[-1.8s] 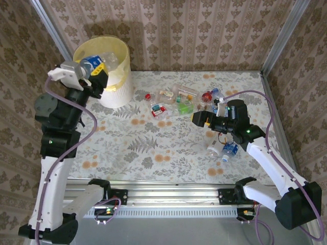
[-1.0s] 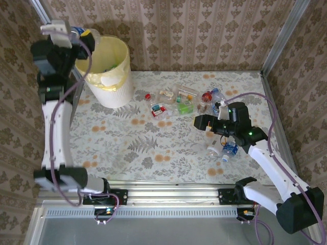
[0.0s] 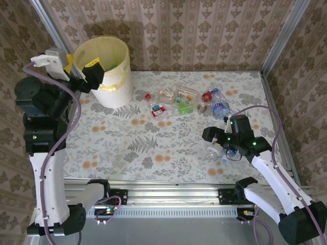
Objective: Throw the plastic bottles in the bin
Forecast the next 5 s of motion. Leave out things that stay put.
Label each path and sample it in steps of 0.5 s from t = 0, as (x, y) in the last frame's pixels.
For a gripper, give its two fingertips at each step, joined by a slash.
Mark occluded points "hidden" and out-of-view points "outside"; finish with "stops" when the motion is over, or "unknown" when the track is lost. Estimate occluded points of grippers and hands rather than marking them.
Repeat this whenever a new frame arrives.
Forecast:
bottle with white and orange label: (217, 145) (217, 145) (215, 145) (214, 144) (213, 143) (212, 140) (213, 126) (202, 119) (197, 122) (193, 124) (183, 116)
clear bottle with blue label: (231, 148) (231, 148) (233, 147) (234, 147) (236, 146) (240, 146) hidden hidden hidden (243, 146) (243, 146)
robot's left gripper: (73, 56)/(98, 59) (87, 65)/(109, 68) (99, 69)/(119, 75) (110, 73)/(129, 79) (114, 75)/(132, 81) (127, 80)/(144, 87) (147, 90)/(161, 95) (168, 96)/(181, 102) (183, 106)/(194, 111) (190, 113)/(197, 116) (190, 113)/(196, 115)
robot's right gripper: (204, 134)/(220, 139) (207, 137)/(223, 144) (208, 140)/(224, 146) (207, 137)/(222, 143) (205, 141)/(219, 146) (205, 142)/(215, 145) (203, 134)/(213, 137) (195, 133)/(204, 131) (188, 139)/(196, 135) stops

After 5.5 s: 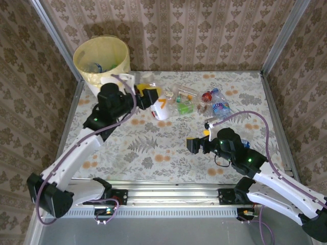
clear bottle with blue label: (94, 69) (94, 69) hidden hidden (94, 69) (96, 68) (97, 65) (97, 64) stops
bottle with white and orange label: (156, 97) (123, 77) (99, 58) (87, 48) (89, 50) (91, 66) (90, 68) stops
robot's left gripper: (151, 86)/(159, 89) (103, 63)/(118, 68) (76, 45)/(95, 49) (68, 39)/(88, 41) (61, 27)/(78, 28) (69, 29)/(92, 27) (64, 30)/(92, 35) (101, 56)/(123, 64) (103, 64)/(124, 72) (99, 68)/(121, 75) (100, 71)/(121, 77)
robot's right gripper: (187, 139)/(203, 132) (189, 139)/(205, 132) (189, 139)/(206, 133) (189, 140)/(205, 134) (189, 139)/(205, 132) (195, 140)/(211, 134) (214, 139)/(234, 142) (227, 140)/(246, 148) (230, 140)/(247, 150) (232, 143)/(247, 154) (231, 143)/(243, 153)

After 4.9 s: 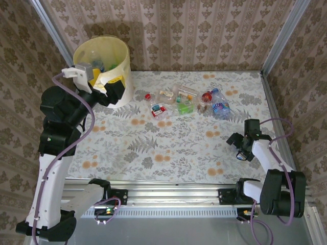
clear bottle with blue label: (243, 146) (241, 145) (235, 138) (225, 129) (213, 122) (201, 117) (194, 118) (192, 118) (188, 116) (175, 109) (147, 96)
robot's left gripper: (100, 71)/(121, 77) (101, 73)/(121, 79) (107, 76)/(126, 82) (127, 83)/(144, 90) (157, 92)/(171, 99) (174, 96)/(186, 103) (188, 105)/(198, 110) (192, 106)/(198, 109) (192, 106)/(198, 109) (176, 101)/(182, 103) (137, 90)/(146, 92)
robot's right gripper: (231, 143)/(244, 154) (232, 145)/(241, 152) (226, 139)/(234, 146) (217, 133)/(225, 138) (204, 129)/(213, 131) (194, 128)/(203, 128) (188, 130)/(196, 128) (186, 131)/(195, 129) (186, 131)/(195, 129) (185, 131)/(200, 126) (187, 135)/(202, 129)

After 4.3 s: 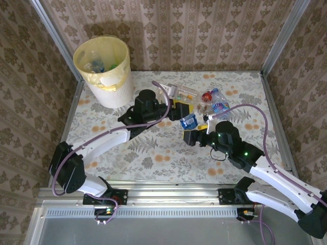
clear bottle with blue label: (97, 62) (97, 62) (97, 62) (97, 62) hidden (97, 62) (97, 63) (97, 64) (97, 65) (103, 69) hidden
clear bottle with blue label: (186, 114) (158, 101) (130, 88) (105, 68) (89, 44) (82, 37) (82, 41) (91, 52) (101, 64) (103, 61) (106, 62)
robot's left gripper: (186, 104)/(192, 107) (152, 92)/(160, 94) (122, 87)/(132, 89) (95, 55)/(110, 58) (77, 32)/(95, 34) (67, 30)/(86, 31) (64, 28)/(83, 29) (55, 25)/(72, 24) (73, 34)/(91, 28) (57, 23)/(79, 18) (67, 42)/(91, 41)
robot's right gripper: (184, 131)/(198, 127) (187, 133)/(201, 128) (186, 135)/(201, 130) (180, 125)/(197, 119) (181, 116)/(197, 111) (185, 116)/(201, 111) (187, 119)/(204, 114) (185, 120)/(202, 116) (186, 117)/(203, 113) (196, 115)/(213, 116) (209, 113)/(226, 119)

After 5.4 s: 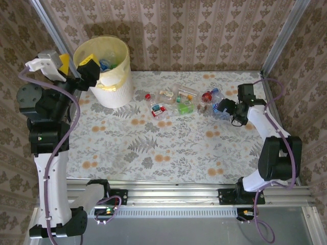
large blue-capped bottle with colourful label: (220, 105) (220, 105) (219, 104) (217, 104) (216, 105) (216, 106) (216, 103) (214, 92) (196, 90) (186, 88) (182, 89)
robot's left gripper: (68, 55)/(92, 56) (68, 67)/(91, 67) (69, 71)/(92, 70) (68, 73)/(91, 71) (71, 75)/(93, 73) (72, 76)/(94, 74) (78, 75)/(99, 74) (134, 76)/(150, 81) (164, 81)/(177, 87) (172, 85)/(183, 91) (177, 85)/(186, 91)
robot's right gripper: (222, 109)/(237, 118) (223, 106)/(235, 115) (220, 106)/(231, 114) (217, 106)/(226, 112) (218, 107)/(224, 112) (219, 112)/(222, 114) (220, 111)/(223, 113) (218, 102)/(220, 103) (201, 100)/(202, 101) (194, 102)/(195, 102) (189, 102)/(190, 102)

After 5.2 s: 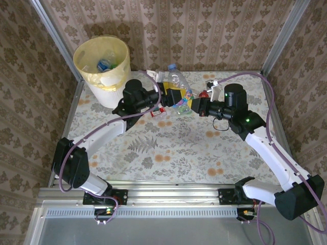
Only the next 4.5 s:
large blue-capped bottle with colourful label: (180, 89) (179, 88) (172, 87) (164, 85) (153, 82) (127, 76) (107, 65) (92, 50) (84, 43) (83, 40)
robot's left gripper: (177, 85)/(185, 91) (177, 86)/(181, 89) (175, 86)/(179, 89) (169, 86)/(173, 88) (151, 80)/(155, 82) (124, 73)/(129, 75) (103, 62)/(110, 64) (85, 45)/(94, 48) (74, 39)/(85, 41) (74, 36)/(85, 38)
robot's right gripper: (189, 102)/(190, 102) (187, 103)/(188, 103) (184, 103)/(189, 103) (180, 104)/(191, 103) (182, 107)/(195, 105) (184, 109)/(197, 107) (189, 114)/(202, 113) (188, 117)/(202, 115) stops

